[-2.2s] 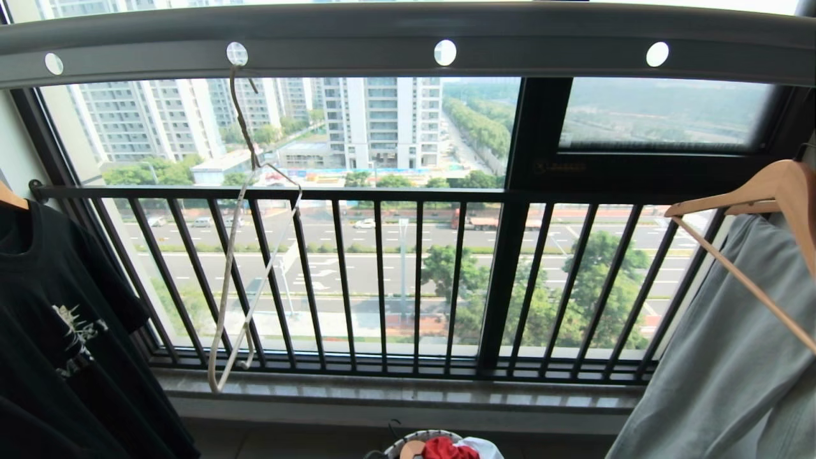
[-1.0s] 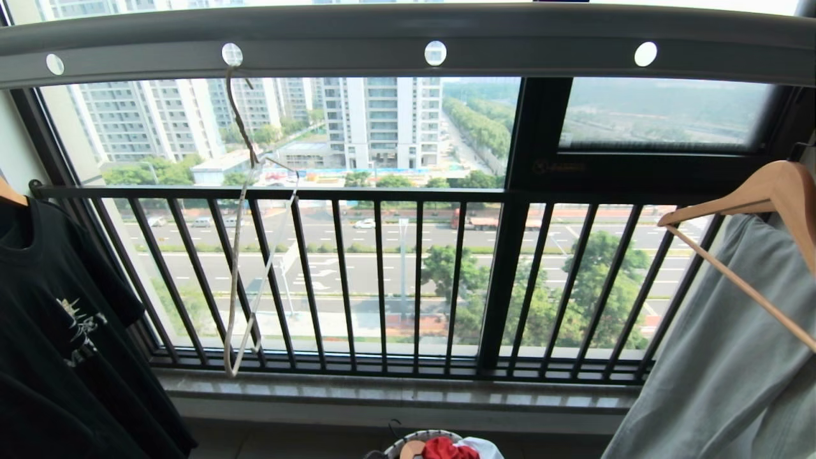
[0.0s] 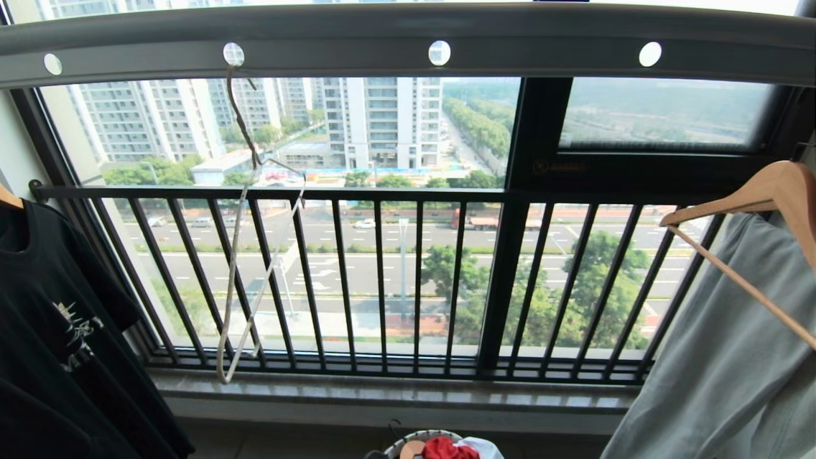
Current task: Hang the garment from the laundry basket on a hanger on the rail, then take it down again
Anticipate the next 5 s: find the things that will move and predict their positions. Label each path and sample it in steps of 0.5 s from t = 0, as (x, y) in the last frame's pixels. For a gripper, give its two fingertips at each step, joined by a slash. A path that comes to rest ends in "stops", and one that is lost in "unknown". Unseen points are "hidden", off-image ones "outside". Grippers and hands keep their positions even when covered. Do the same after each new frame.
robot's left gripper: outside outside (140, 234)/(143, 234) (146, 220)/(198, 217) (203, 202)/(284, 203) (212, 212)/(301, 217) (215, 215)/(306, 219) (219, 218)/(310, 222) (247, 218)/(288, 219) (263, 216)/(269, 217) (245, 207)/(252, 207)

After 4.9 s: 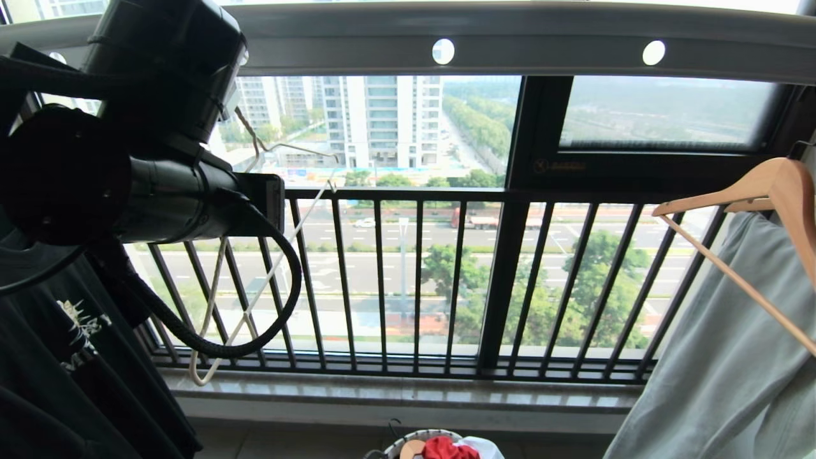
white wire hanger: (256, 232) (201, 220) (152, 230) (178, 292) (235, 348) (247, 349) (255, 350) stops
robot's left gripper: (252, 209)/(258, 210) (213, 188)/(220, 188) (150, 183)/(159, 183) (144, 311)/(150, 313) (202, 383)/(206, 389) (228, 371)/(233, 376) (219, 359)/(224, 362) (223, 357)/(228, 361) (219, 357)/(223, 361) (220, 356)/(224, 360) (223, 348)/(227, 352)

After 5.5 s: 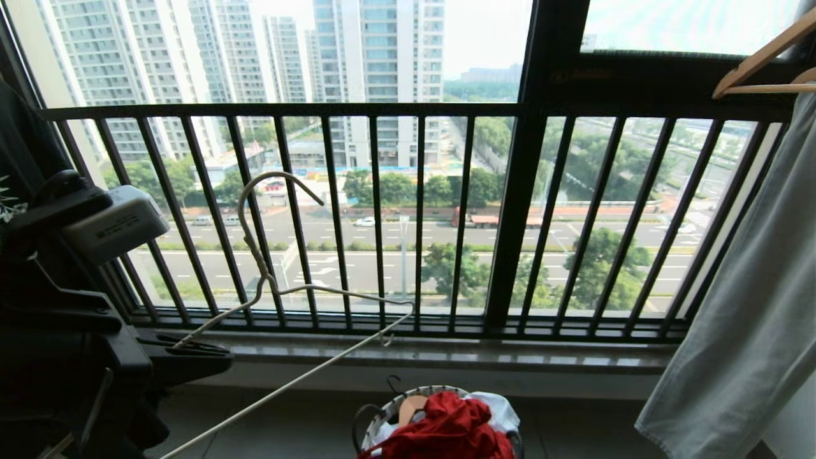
red shirt: (441, 444) (440, 432) (440, 419) (441, 409) (441, 408) (441, 409) (441, 411) (441, 408) (441, 406) (442, 398) (444, 390)

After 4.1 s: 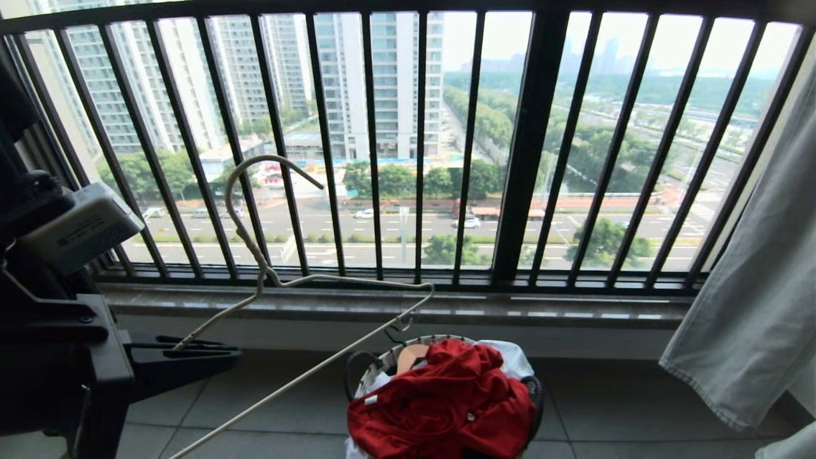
white wire hanger: (264, 335) (262, 342) (261, 340) (260, 338) (255, 334) (245, 323) (223, 294) (190, 265) (178, 256) (164, 245) (151, 230)
red shirt: (441, 404) (442, 396) (445, 388) (448, 380) (450, 374) stops
robot's left gripper: (234, 348)/(237, 352) (227, 357)/(231, 361) (228, 356)/(232, 360) (227, 354)/(230, 358) (223, 351)/(227, 355) (215, 346)/(219, 351) (198, 321)/(201, 325) (162, 298)/(166, 301) (150, 290)/(154, 293) (135, 274)/(139, 277) (124, 261)/(128, 264)
robot's right gripper: outside outside outside outside outside outside outside outside (753, 372)/(754, 371) (528, 337)/(529, 336) (450, 383)/(453, 380)

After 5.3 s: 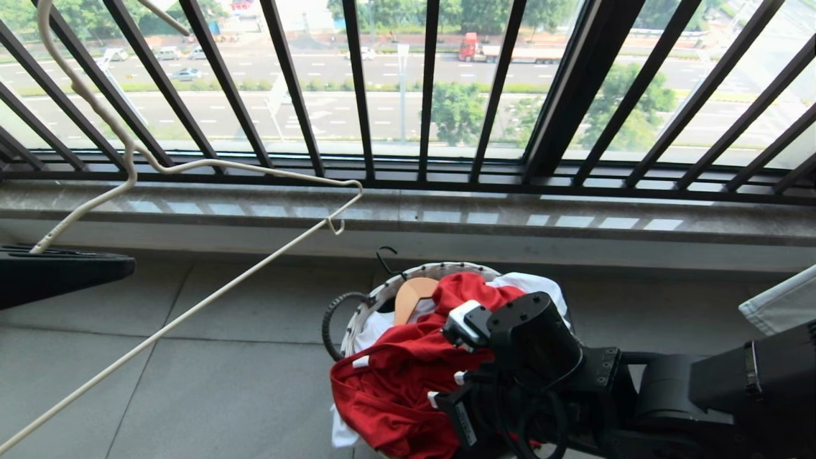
white wire hanger: (147, 226) (131, 211) (125, 204) (125, 204) (125, 204) (125, 205) (132, 213) (142, 228) (149, 233) (156, 239) (168, 248)
robot's left gripper: (122, 260)/(126, 262) (98, 252)/(102, 254) (87, 246)/(91, 248) (88, 246)/(92, 249) (88, 246)/(92, 249) (86, 245)/(90, 248) (96, 252)/(100, 254) (114, 266)/(118, 269) (122, 270)/(126, 272) (127, 274)/(131, 277) (146, 284)/(151, 287)
robot's right gripper: (432, 401)/(454, 382) (408, 403)/(449, 371) (412, 375)/(459, 345) (418, 365)/(467, 330) (428, 343)/(451, 325) (437, 310)/(438, 310) (422, 297)/(423, 297) (408, 286)/(409, 285) (420, 340)/(420, 339) (433, 329)/(434, 328) (465, 307)/(467, 307)

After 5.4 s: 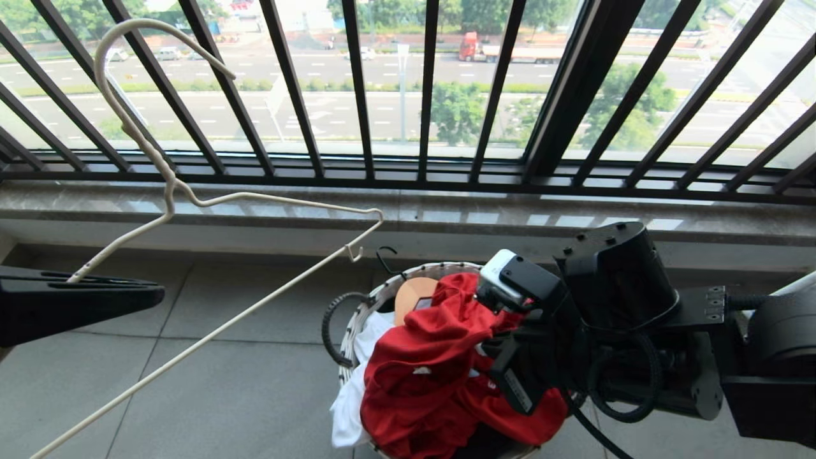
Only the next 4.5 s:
white wire hanger: (177, 255) (173, 255) (174, 257) (177, 259) (173, 256) (168, 253) (159, 249) stops
robot's left gripper: (152, 288)/(157, 291) (145, 284)/(150, 287) (149, 286)/(154, 289) (153, 287)/(158, 290) (153, 287)/(158, 290) (146, 285)/(151, 288) (132, 282)/(137, 285) stops
robot's right gripper: (478, 347)/(479, 346) (433, 342)/(434, 341) (425, 347)/(432, 341) (418, 357)/(452, 326) (405, 339)/(450, 304) (402, 336)/(445, 292) (404, 326)/(447, 280) (402, 331)/(443, 283) (406, 326)/(439, 285) (420, 307)/(421, 304)

